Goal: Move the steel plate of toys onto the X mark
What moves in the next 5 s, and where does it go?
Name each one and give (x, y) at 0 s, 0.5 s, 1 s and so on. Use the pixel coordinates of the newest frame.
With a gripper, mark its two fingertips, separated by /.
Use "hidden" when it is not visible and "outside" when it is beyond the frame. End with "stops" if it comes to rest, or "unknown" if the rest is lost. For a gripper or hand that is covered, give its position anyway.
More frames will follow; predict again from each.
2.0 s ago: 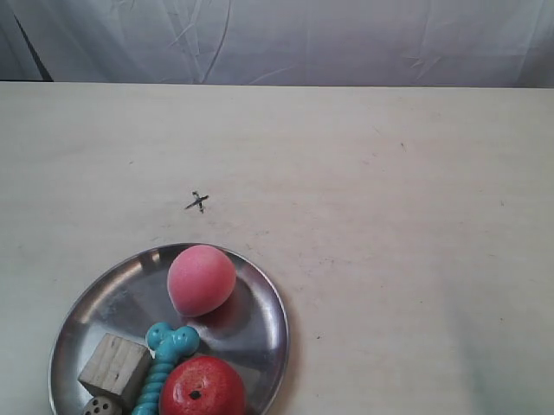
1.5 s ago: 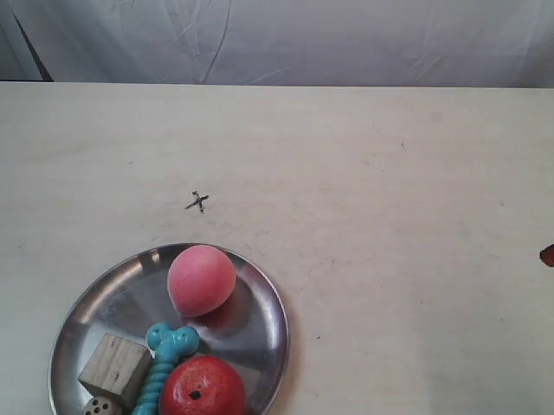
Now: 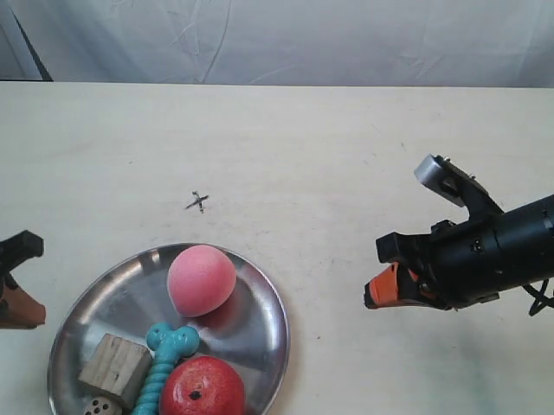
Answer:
round steel plate: (169, 341) (169, 341) (169, 341) (168, 340) (167, 338) (169, 329) (173, 282) (179, 212) (189, 204) (205, 201) (207, 205)
pink toy peach: (201, 280) (201, 280) (201, 280) (201, 280) (197, 279) (194, 271) (192, 225) (193, 159) (209, 157) (222, 155) (227, 158)
red toy apple: (203, 395) (203, 395) (203, 395) (203, 394) (202, 389) (204, 377) (205, 321) (205, 239) (210, 226) (226, 224) (229, 229)
turquoise toy bone: (157, 382) (157, 382) (157, 382) (157, 382) (156, 379) (157, 369) (161, 316) (167, 239) (176, 225) (191, 223) (194, 227)
wooden cube: (115, 370) (115, 370) (115, 370) (115, 370) (115, 366) (118, 353) (124, 299) (132, 223) (148, 209) (163, 207) (166, 211)
small wooden die: (102, 412) (102, 412) (102, 412) (102, 412) (102, 408) (106, 395) (114, 339) (125, 258) (137, 238) (154, 237) (157, 241)
robot's left gripper: (42, 319)/(43, 319) (35, 334)/(46, 328) (39, 353)/(68, 336) (56, 365)/(83, 345) (58, 363)/(83, 344) (70, 352)/(75, 349) (76, 297)/(81, 294) (101, 214)/(105, 211) (120, 204)/(123, 202) (133, 204)/(149, 193) (98, 196)/(111, 179)
robot's right gripper: (370, 296)/(370, 296) (345, 338)/(346, 338) (324, 326)/(352, 332) (278, 345)/(303, 348) (252, 347)/(277, 351) (266, 345)/(271, 347) (265, 303)/(270, 305) (261, 210)/(263, 211) (259, 210)/(263, 212) (253, 208)/(281, 219) (262, 210)/(290, 221)

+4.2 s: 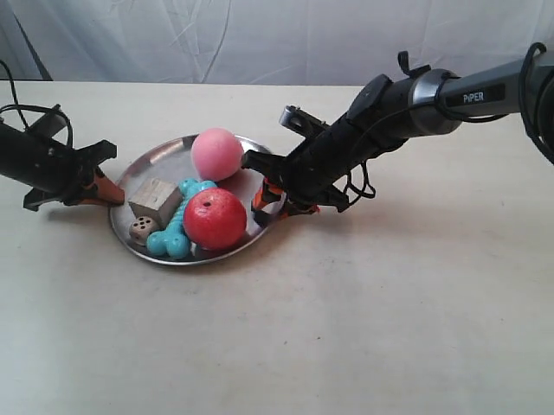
round steel plate: (197, 200) (209, 202) (205, 207) stops
pink toy peach: (217, 155) (225, 156) (229, 160) stops
red toy apple: (215, 219) (233, 227) (227, 230) stops
turquoise toy bone: (182, 219) (197, 226) (192, 228) stops
wooden cube: (155, 202) (169, 210) stops
small wooden die: (144, 230) (160, 241) (154, 240) stops
robot's left gripper: (127, 199)/(131, 197) (131, 209)/(147, 196) (93, 173)/(104, 155) (81, 68)/(81, 67) outside outside outside outside outside outside outside
robot's right gripper: (252, 210)/(274, 219) (259, 210)/(288, 221) (296, 185)/(316, 192) (367, 143)/(368, 144) (513, 20)/(513, 20) outside outside outside outside stops

